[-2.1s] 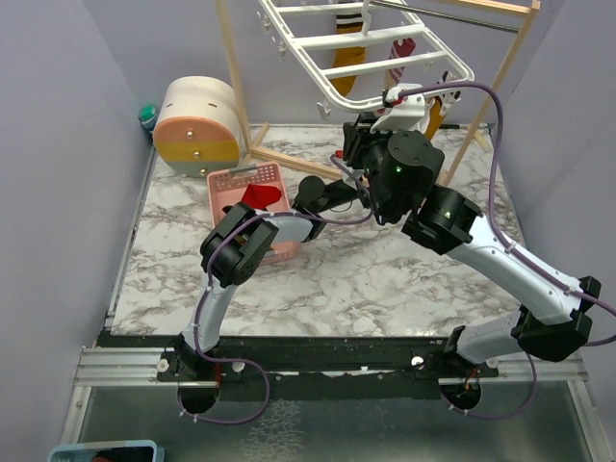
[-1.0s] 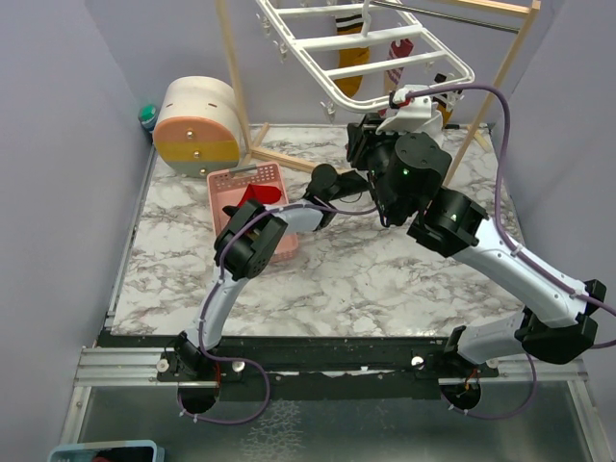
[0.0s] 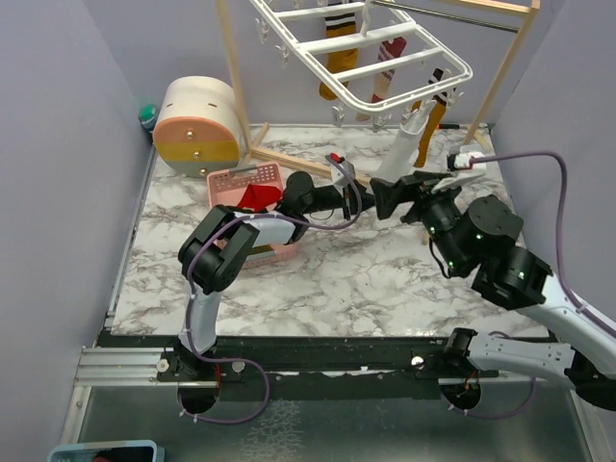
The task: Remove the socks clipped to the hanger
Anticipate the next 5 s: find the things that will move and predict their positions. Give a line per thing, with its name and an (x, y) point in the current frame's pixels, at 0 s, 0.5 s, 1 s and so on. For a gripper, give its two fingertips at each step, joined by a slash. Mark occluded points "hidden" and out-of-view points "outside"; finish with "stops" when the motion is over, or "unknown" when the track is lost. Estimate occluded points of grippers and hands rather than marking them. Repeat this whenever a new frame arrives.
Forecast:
white sock: (399, 152) (380, 169) (358, 185) (341, 187) (338, 185) (338, 183) (336, 186) (333, 188) (336, 187) stops
mustard sock with striped cuff: (430, 123) (428, 135) (421, 142) (400, 162) (394, 174) (402, 176) (402, 170) (393, 169) (396, 160) (414, 161) (409, 165)
mustard sock with striped cuff: (340, 52) (355, 53) (372, 56) (404, 62) (410, 60) (412, 55) (410, 59) (407, 56) (402, 58) (401, 47) (399, 50)
maroon and beige striped sock: (383, 77) (396, 79) (407, 85) (418, 99) (421, 100) (423, 101) (423, 103) (420, 102) (418, 102) (421, 98) (416, 96)
robot's left gripper: (383, 198)/(383, 198) (371, 210)/(371, 210) (348, 228)/(348, 228) (338, 232)/(338, 232) (331, 231)/(331, 231) (331, 233)/(331, 233) stops
robot's right gripper: (373, 178)/(414, 171) (425, 177)/(470, 176) (377, 180)/(422, 172) (350, 176)/(389, 158) (318, 161)/(343, 139) (346, 162)/(370, 145) (360, 154)/(382, 138) (348, 140)/(364, 127) (350, 162)/(361, 151) (357, 149)/(362, 139) (357, 126)/(359, 117)

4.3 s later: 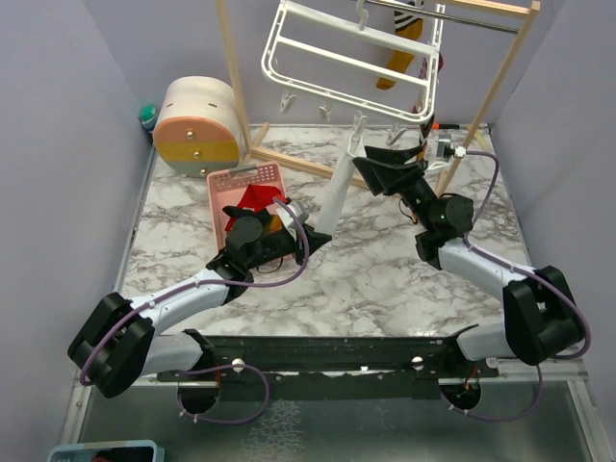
white sock: (339, 187) (339, 187) (339, 187) (339, 187) (339, 187) (338, 186) (338, 187) (339, 187) (339, 187) (339, 187) (326, 235)
mustard sock with striped cuff: (416, 160) (411, 163) (407, 167) (403, 171) stops
maroon and beige striped sock: (423, 98) (418, 97) (413, 95) (410, 94) (409, 93) (418, 98) (413, 94) (422, 98) (416, 99) (423, 100) (416, 100)
robot's right gripper: (356, 157)/(364, 146) (360, 130)/(363, 118) (355, 120)/(356, 112) (353, 117)/(353, 111) (353, 116)/(353, 112) (352, 112)/(351, 108) (350, 119)/(348, 116) stops

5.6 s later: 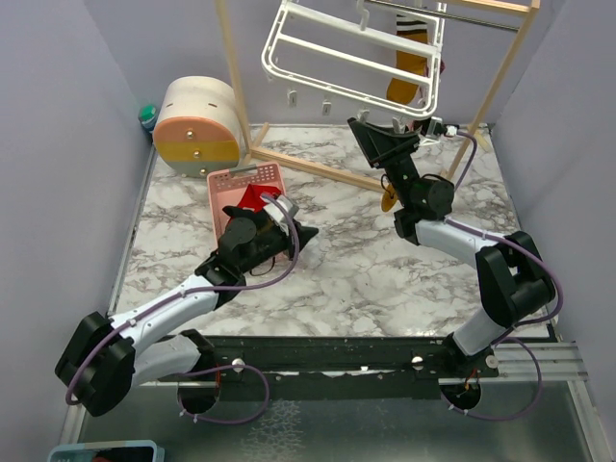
white clip hanger: (355, 55) (358, 51) (363, 49) stops
white sock: (307, 242) (261, 219) (251, 222) (251, 217) (247, 210) stops
mustard sock with striped cuff: (398, 169) (399, 163) (422, 156) (432, 133) (431, 129) (435, 127) (432, 121) (434, 126) (432, 130) (418, 128) (400, 142)
mustard sock with striped cuff: (410, 58) (394, 69) (388, 59) (363, 67) (352, 56) (343, 67) (347, 64) (347, 64) (351, 62) (341, 64) (362, 63)
maroon and beige striped sock: (426, 100) (419, 99) (412, 94) (397, 98) (397, 77) (392, 83) (395, 77) (395, 83) (395, 82) (389, 82) (401, 79)
robot's left gripper: (318, 228)/(318, 228) (261, 198)/(261, 198) (242, 199)/(254, 198) (260, 169)/(288, 174) (331, 161)/(356, 177) (393, 142)/(418, 162) (417, 137)/(440, 156) (420, 136)/(443, 154) (431, 152)/(431, 152) (413, 163)/(413, 163) (389, 169)/(389, 169)
robot's right gripper: (353, 122)/(350, 118) (351, 128)/(348, 124) (354, 149)/(351, 144) (368, 173)/(376, 164) (404, 189)/(424, 186) (427, 201)/(452, 202) (429, 212)/(456, 213) (429, 217)/(457, 218) (430, 219)/(457, 220) (434, 220)/(462, 221) (432, 215)/(460, 215)

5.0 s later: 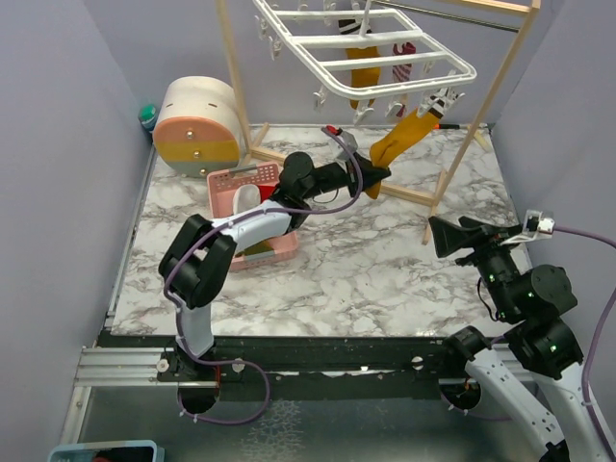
white clip hanger: (363, 48) (354, 49) (348, 50) stops
mustard sock with striped cuff: (400, 142) (371, 168) (347, 183) (340, 190) stops
mustard sock with striped cuff: (362, 63) (369, 64) (442, 102) (391, 90) (435, 94) (399, 93) (425, 93) (400, 95) (422, 103) (404, 100) (410, 100)
maroon and beige striped sock: (401, 79) (397, 104) (423, 133) (403, 129) (419, 135) (404, 130) (413, 133) (401, 134) (411, 139) (404, 139) (404, 141)
robot's left gripper: (389, 170)/(389, 170) (356, 208)/(356, 208) (333, 226)/(333, 226) (328, 231)/(328, 231) stops
robot's right gripper: (432, 215)/(460, 215) (435, 208)/(463, 206) (392, 183)/(420, 175) (382, 144)/(407, 136) (379, 120)/(398, 116) (379, 113)/(395, 111) (373, 112)/(394, 110) (379, 108)/(402, 109) (371, 109)/(395, 113) (382, 123)/(404, 126) (361, 124)/(385, 126)

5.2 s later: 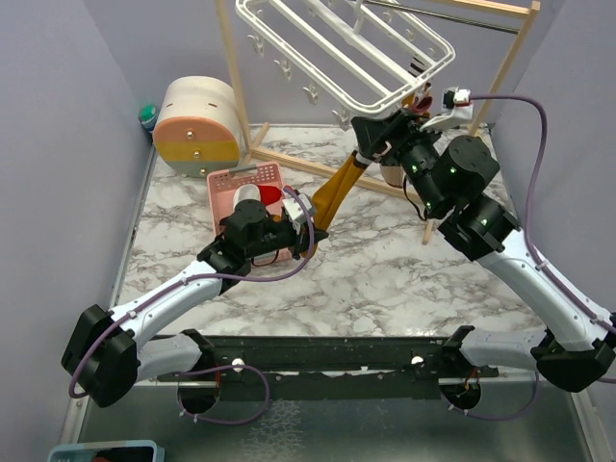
white sock: (249, 210) (249, 210) (249, 210) (249, 210) (249, 210) (251, 215) (252, 219) (254, 222) (253, 225) (250, 223) (249, 222)
mustard sock with striped cuff: (338, 189) (338, 189) (339, 189) (321, 225) (303, 225) (281, 208) (265, 213) (253, 220) (246, 227) stops
mustard sock with striped cuff: (412, 100) (424, 104) (416, 101) (419, 100) (420, 99) (429, 97) (430, 97) (426, 97) (416, 93) (429, 96) (422, 95)
maroon and beige striped sock: (403, 142) (412, 141) (406, 138) (411, 137) (413, 135) (422, 131) (424, 131) (423, 132) (417, 133) stops
robot's left gripper: (329, 234)/(329, 234) (329, 234)/(329, 234) (329, 234)/(329, 234) (328, 234)/(328, 234) (318, 229)/(318, 229) (274, 196)/(274, 196) (240, 190)/(240, 190) (249, 209)/(249, 209) (240, 229)/(262, 228) (234, 187)/(259, 185) (341, 185)/(357, 202)
robot's right gripper: (356, 118)/(382, 121) (351, 116)/(378, 120) (362, 115)/(381, 118) (370, 114)/(381, 116) (372, 114)/(382, 116) (379, 115)/(389, 117) (388, 114)/(398, 116) (386, 118)/(396, 119) (384, 119)/(394, 121) stops

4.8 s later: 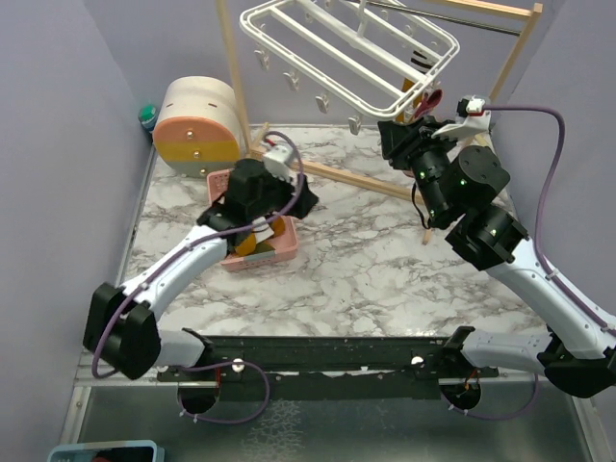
white clip hanger: (349, 49) (349, 50) (350, 51) (351, 51) (350, 49) (346, 42) (356, 37) (360, 39) (366, 43) stops
mustard sock with striped cuff: (413, 93) (435, 97) (413, 94) (428, 97) (403, 93) (423, 109) (428, 134) (432, 150) (420, 157) (437, 158) (404, 168)
maroon and beige striped sock: (417, 133) (417, 135) (418, 135) (417, 138) (400, 151) (389, 162) (372, 178) (361, 190) (363, 198) stops
robot's left gripper: (297, 187)/(317, 197) (370, 156)/(385, 174) (399, 155)/(410, 174) (411, 161)/(411, 161) (394, 190)/(394, 190) (379, 206)/(379, 206) (366, 227)/(366, 227) (356, 249)/(356, 249) (368, 260)/(368, 260) (368, 256)/(368, 256) (372, 254)/(372, 254)
robot's right gripper: (382, 120)/(392, 122) (380, 121)/(390, 123) (382, 122)/(391, 123) (384, 123)/(394, 125) (356, 130)/(391, 128) (386, 161)/(418, 149) (405, 189)/(444, 185) (382, 181)/(422, 180) (366, 171)/(406, 169) (365, 153)/(403, 150) (366, 107)/(408, 115)

